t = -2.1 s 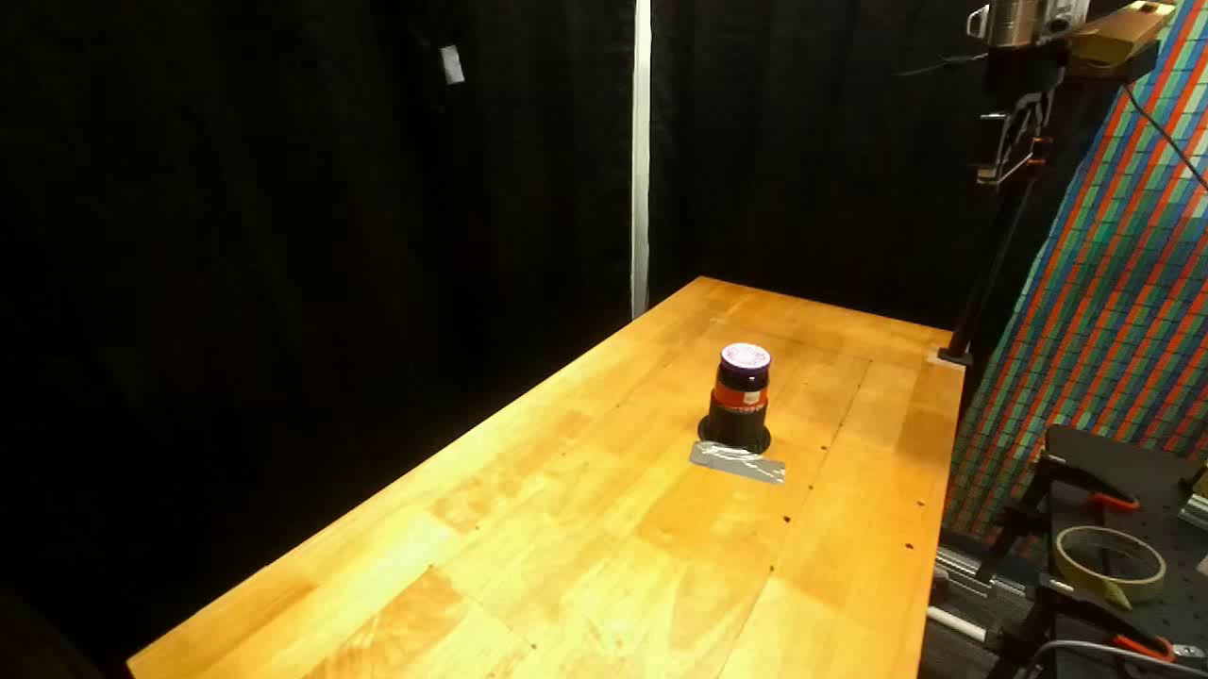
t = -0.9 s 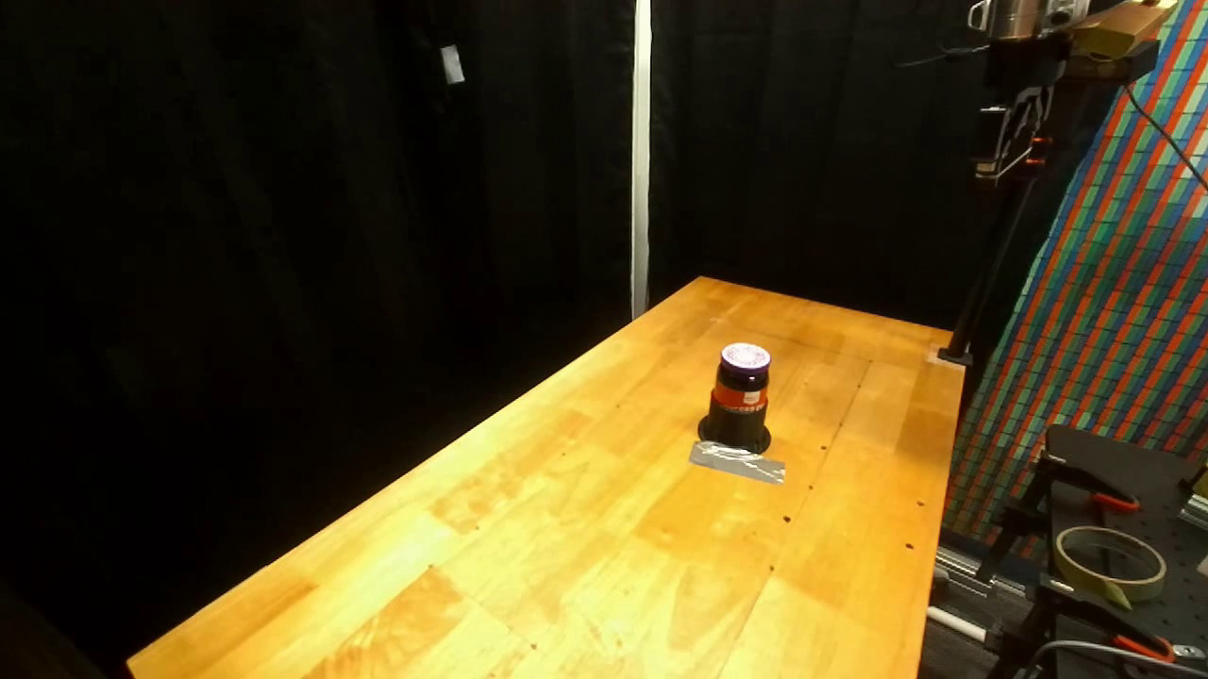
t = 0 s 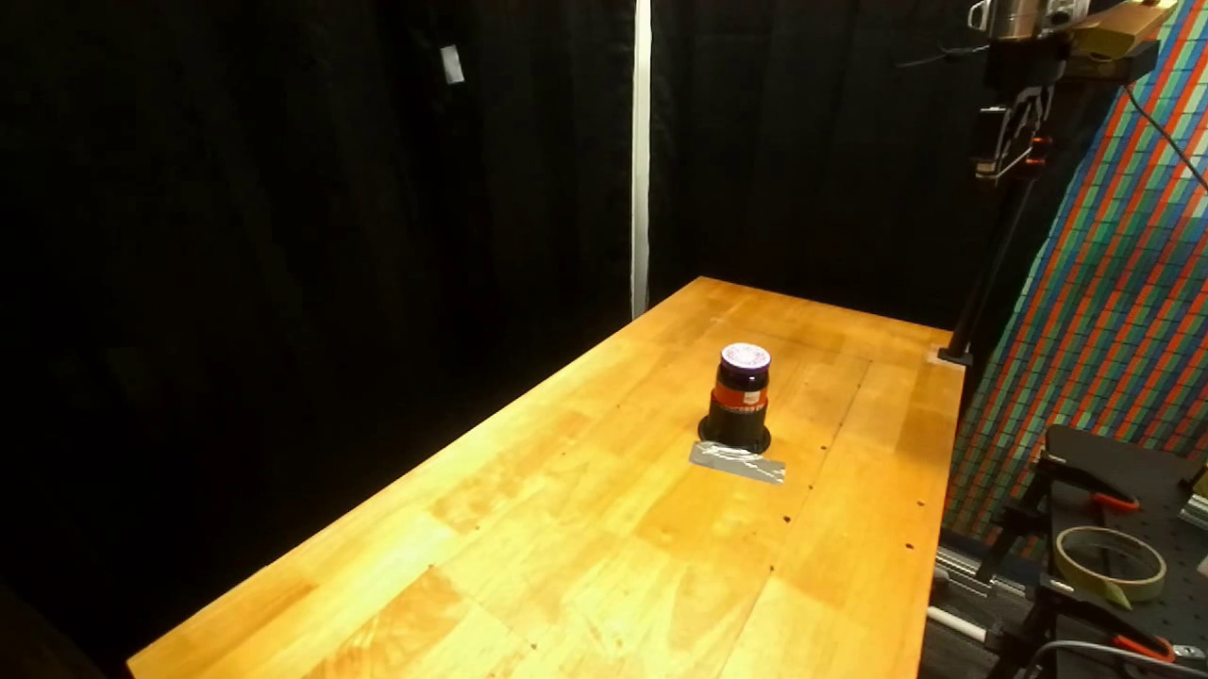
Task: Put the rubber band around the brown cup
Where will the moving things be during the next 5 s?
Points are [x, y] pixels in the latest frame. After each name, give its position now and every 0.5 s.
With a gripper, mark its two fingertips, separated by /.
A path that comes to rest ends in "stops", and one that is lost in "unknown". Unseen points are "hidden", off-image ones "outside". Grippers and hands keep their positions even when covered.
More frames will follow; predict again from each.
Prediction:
thin rubber band: [1004, 166] [954, 173] [825, 200] [772, 246] [739, 285] [728, 314] [727, 335] [727, 355] [737, 356] [748, 356] [755, 364]
gripper: [1018, 159]/[988, 185] [966, 169]/[939, 190] [842, 199]/[818, 217] [785, 247]/[760, 268] [755, 279]/[730, 303] [735, 310]/[708, 336] [737, 332]/[710, 359] [741, 344]/[715, 372] [746, 347]/[720, 375] [762, 343]/[736, 372] [778, 355]/[754, 385]

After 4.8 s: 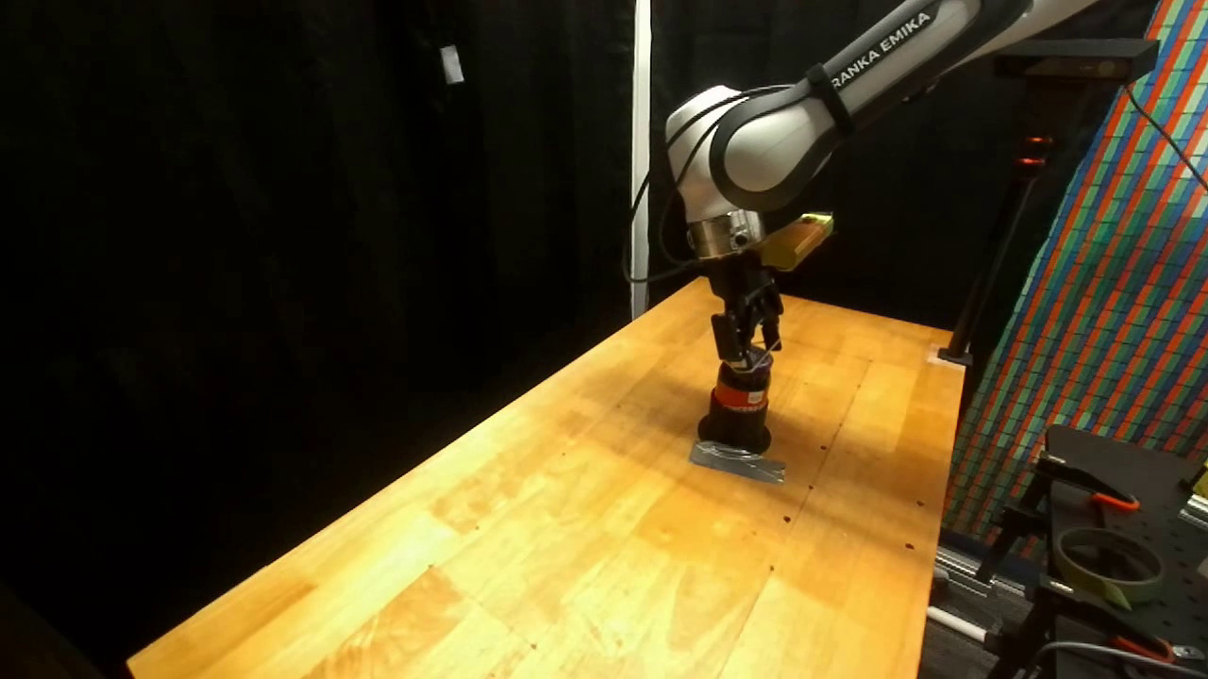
thin rubber band: [755, 358] [755, 371] [761, 366] [763, 373] [764, 381] [758, 381] [757, 383] [758, 380] [754, 369] stops
gripper: [774, 349]/[750, 379] [771, 362]/[746, 391] [778, 360]/[752, 389] [792, 356]/[766, 385] [785, 369]/[758, 399] [778, 367]/[748, 398] [773, 376]/[749, 400] [777, 384]/[763, 397] [789, 376]/[786, 378] [776, 368]/[772, 370] [773, 367]/[769, 370]

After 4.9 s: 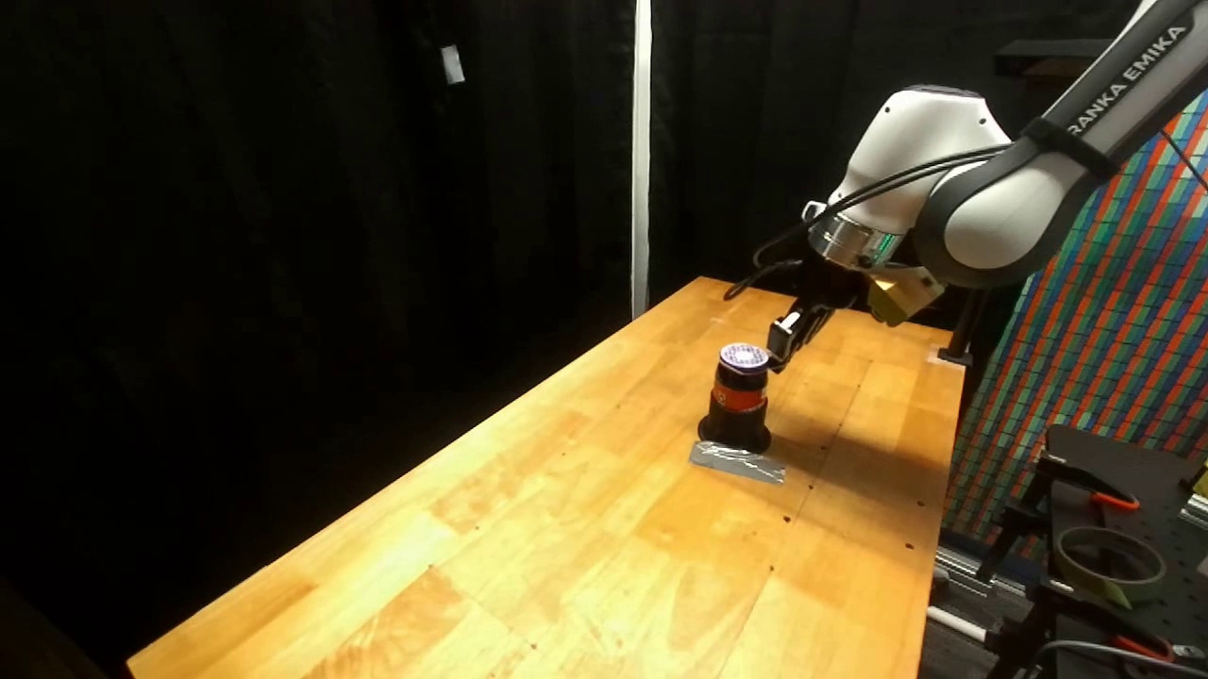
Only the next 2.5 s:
gripper: [775, 368]/[771, 371] [777, 368]/[773, 371] [788, 361]/[784, 363] [786, 353]/[783, 355] [778, 334]/[774, 335] [815, 351]/[803, 361]

